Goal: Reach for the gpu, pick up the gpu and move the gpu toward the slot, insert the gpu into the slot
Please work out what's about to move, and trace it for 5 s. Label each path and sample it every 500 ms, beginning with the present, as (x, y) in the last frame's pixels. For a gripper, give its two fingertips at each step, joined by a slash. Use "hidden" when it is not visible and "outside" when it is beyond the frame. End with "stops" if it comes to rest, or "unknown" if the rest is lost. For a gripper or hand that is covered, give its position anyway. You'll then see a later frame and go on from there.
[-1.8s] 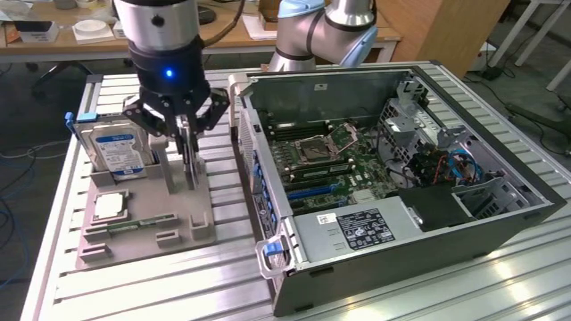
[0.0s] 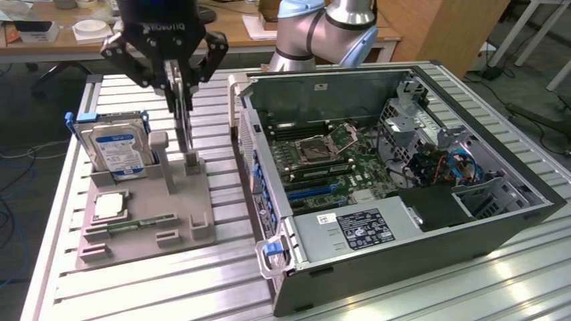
graphics card: (182, 112) (183, 107) (184, 101) (185, 95) (186, 89) (202, 88) (218, 88) (234, 87) (250, 85) (262, 85) (275, 84)
gripper: (187, 110)/(175, 111) (185, 96)/(172, 98) (184, 91)/(171, 92) (184, 89)/(170, 90) (193, 88)/(179, 90) (210, 88)/(197, 89) (225, 88)/(212, 89) (238, 88)/(226, 89) (252, 87)/(240, 89) (264, 87)/(252, 88) (275, 87)/(264, 88)

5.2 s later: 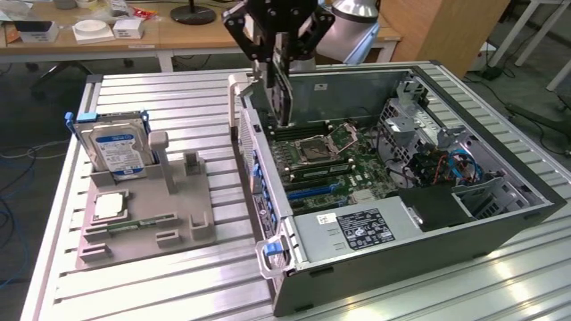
graphics card: (280, 84) (292, 83) (303, 83) (314, 82) (326, 82) (335, 81) (342, 80) (346, 80) stops
gripper: (281, 86)/(269, 87) (293, 86)/(282, 87) (303, 85)/(292, 87) (313, 85)/(303, 86) (324, 85)/(314, 86) (335, 84)/(325, 85) (344, 84)/(334, 85) (350, 84)/(340, 85) stops

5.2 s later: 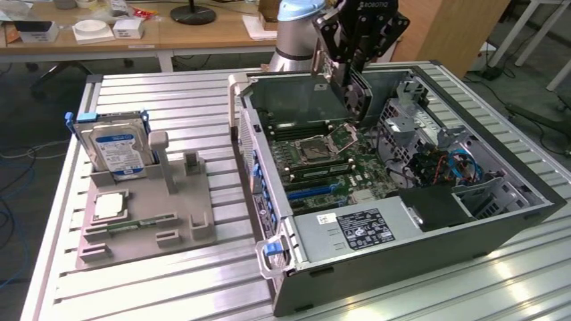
graphics card: (348, 79) (346, 80) (344, 80) (342, 80) (340, 80) (338, 80) (336, 80) (334, 80) (333, 80) stops

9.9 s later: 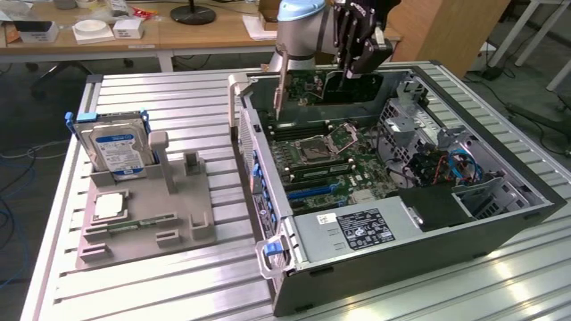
graphics card: (328, 88) (329, 91) (329, 94) (329, 96) (328, 99) (328, 102) (328, 106) (328, 110) (327, 114) (326, 118) (326, 122)
gripper: (340, 85)/(344, 91) (342, 87)/(346, 93) (341, 90)/(345, 96) (340, 94)/(344, 101) (340, 95)/(344, 102) (341, 97)/(345, 104) (340, 102)/(344, 108) (340, 104)/(344, 111) (340, 108)/(344, 115) (338, 113)/(342, 119) (337, 117)/(340, 123)

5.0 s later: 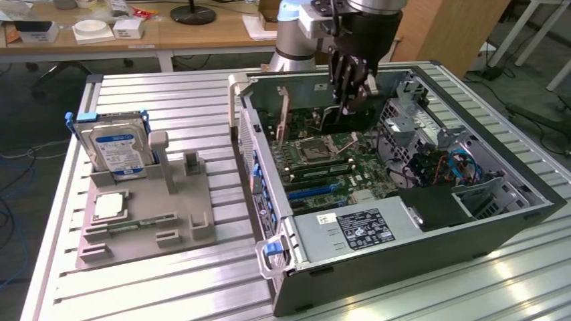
graphics card: (326, 122) (326, 126) (326, 129) (325, 133) (325, 137) (325, 142) (325, 146) (325, 149) (324, 153) (323, 156) (323, 160)
gripper: (337, 117)/(340, 123) (337, 119)/(340, 126) (338, 123)/(342, 130) (337, 127)/(341, 134) (336, 132)/(340, 138) (336, 135)/(340, 142) (336, 138)/(340, 145) (335, 141)/(339, 148) (333, 145)/(336, 152) (333, 148)/(336, 155) (333, 152)/(336, 160)

